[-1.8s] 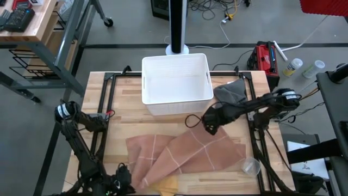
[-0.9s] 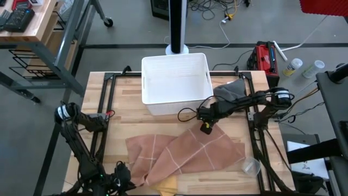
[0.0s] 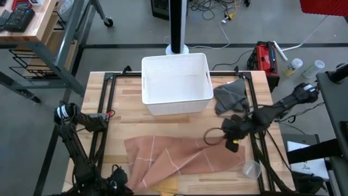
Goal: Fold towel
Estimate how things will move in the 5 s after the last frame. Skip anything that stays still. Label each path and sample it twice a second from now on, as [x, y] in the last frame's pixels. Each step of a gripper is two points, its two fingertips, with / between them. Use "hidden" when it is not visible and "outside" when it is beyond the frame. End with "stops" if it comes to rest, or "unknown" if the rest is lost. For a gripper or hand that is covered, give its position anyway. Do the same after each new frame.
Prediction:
pink checked towel: [179, 158] [179, 158] [178, 159] [179, 160] [180, 160] [182, 164] [184, 168] [184, 170] [184, 172] [182, 167] [181, 160]
left gripper: [126, 183]/[128, 185] [125, 183]/[127, 185] [125, 183]/[126, 185] [130, 183]/[131, 185] [133, 183]/[134, 185] [131, 187]/[132, 189] [127, 192]/[129, 194] [120, 192]/[122, 194] [114, 191]/[116, 193] [113, 175]/[114, 177] [116, 157]/[117, 159]
right gripper: [223, 137]/[225, 138] [226, 143]/[227, 145] [228, 149]/[229, 151] [224, 161]/[224, 163] [222, 164]/[223, 166] [227, 168]/[228, 170] [234, 173]/[234, 175] [239, 176]/[240, 179] [240, 175]/[240, 177] [238, 162]/[239, 165] [236, 149]/[237, 151]

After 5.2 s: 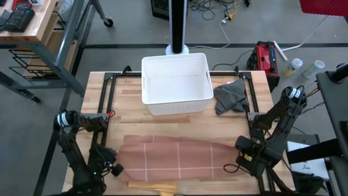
pink checked towel: [181, 158] [181, 156] [181, 156] [181, 156] [180, 156] [178, 153] [170, 146] stops
yellow cloth: [155, 179] [155, 179] [155, 179] [155, 179] [155, 178] [153, 177] [148, 170] stops
left gripper: [117, 152]/[118, 154] [118, 145]/[119, 146] [117, 145]/[121, 150] [133, 156]/[136, 160] [142, 152]/[144, 155] [133, 143]/[134, 145] [126, 135]/[127, 137] [158, 139]/[159, 143] [181, 131]/[182, 135] [186, 127]/[186, 130] [192, 126]/[192, 131]
right gripper: [236, 145]/[237, 148] [231, 139]/[232, 142] [229, 140]/[233, 137] [222, 147]/[227, 141] [214, 150]/[218, 144] [208, 142]/[209, 140] [203, 133]/[205, 131] [217, 144]/[220, 140] [226, 154]/[229, 149] [223, 151]/[227, 145] [219, 149]/[223, 143]

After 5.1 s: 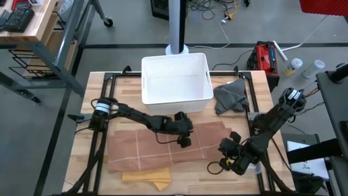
left gripper: [193, 126]/[194, 131] [195, 122]/[195, 126] [184, 119]/[184, 121] [197, 121]/[197, 126] [194, 128]/[194, 132] [192, 136]/[193, 138] [197, 140]/[198, 143] [199, 143]/[199, 145] [200, 144]/[200, 148] [199, 146]/[197, 150] [192, 147]/[190, 153]
right gripper: [218, 149]/[222, 143] [216, 150]/[221, 144] [219, 148]/[223, 141] [215, 143]/[217, 139] [214, 154]/[216, 151] [216, 162]/[218, 160] [224, 160]/[225, 158] [223, 159]/[225, 156] [221, 156]/[224, 152] [215, 145]/[219, 140] [213, 139]/[218, 134]

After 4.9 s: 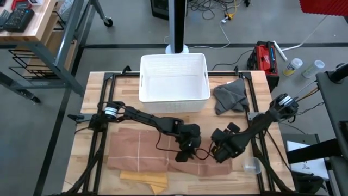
left gripper: [195, 148]/[193, 154] [180, 142]/[179, 148] [162, 133]/[168, 142] [133, 134]/[143, 145] [120, 126]/[126, 131] [121, 126]/[126, 128] [122, 127]/[127, 128] [113, 125]/[117, 127] [111, 128]/[115, 131] [114, 128]/[116, 130] [116, 128]/[118, 131]
right gripper: [211, 139]/[215, 134] [220, 139]/[225, 133] [220, 144]/[226, 137] [221, 145]/[225, 137] [220, 142]/[223, 138] [220, 142]/[222, 139] [219, 143]/[221, 139] [217, 143]/[221, 139] [216, 141]/[219, 139] [215, 142]/[217, 140] [215, 143]/[216, 142]

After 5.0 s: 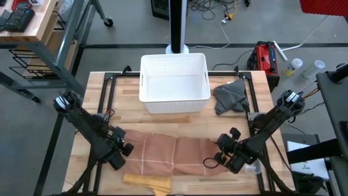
pink checked towel: [172, 155] [175, 152] [178, 148] [180, 148] [179, 159] [178, 166] [178, 164] [177, 161] [177, 156] [177, 153] [177, 150]
left gripper: [116, 128]/[118, 131] [120, 127]/[122, 129] [124, 126]/[125, 128] [123, 132]/[124, 134] [111, 168]/[112, 171] [111, 183]/[112, 185] [113, 164]/[114, 165] [115, 152]/[116, 154] [114, 146]/[115, 148] [116, 136]/[117, 138] [116, 131]/[118, 133]
right gripper: [215, 143]/[216, 142] [220, 139]/[222, 137] [226, 135]/[227, 133] [235, 138]/[236, 136] [249, 171]/[249, 169] [246, 188]/[246, 186] [238, 173]/[239, 171] [232, 160]/[233, 158] [234, 150]/[235, 148] [235, 140]/[237, 138] [231, 135]/[233, 133]

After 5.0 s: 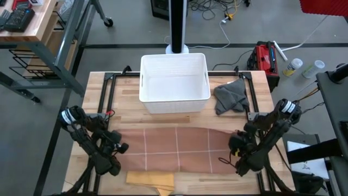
pink checked towel: [177, 150] [177, 150] [177, 150] [178, 146] [178, 142] [179, 141] [180, 144] stops
yellow cloth: [152, 176] [152, 176] [152, 176] [150, 172] [149, 168] [147, 167] [146, 172] stops
left gripper: [116, 131]/[118, 133] [118, 142]/[122, 146] [119, 152]/[126, 159] [119, 154]/[126, 160] [119, 153]/[124, 157] [118, 155]/[123, 159] [117, 161]/[122, 166] [134, 160]/[139, 164] [160, 146]/[165, 150] [153, 127]/[160, 132] [134, 114]/[141, 120]
right gripper: [231, 135]/[233, 133] [231, 146]/[234, 142] [231, 158]/[236, 152] [228, 161]/[234, 155] [224, 162]/[230, 156] [222, 164]/[229, 159] [223, 169]/[229, 164] [225, 162]/[231, 156] [227, 150]/[233, 144] [227, 137]/[233, 131] [226, 123]/[231, 118]

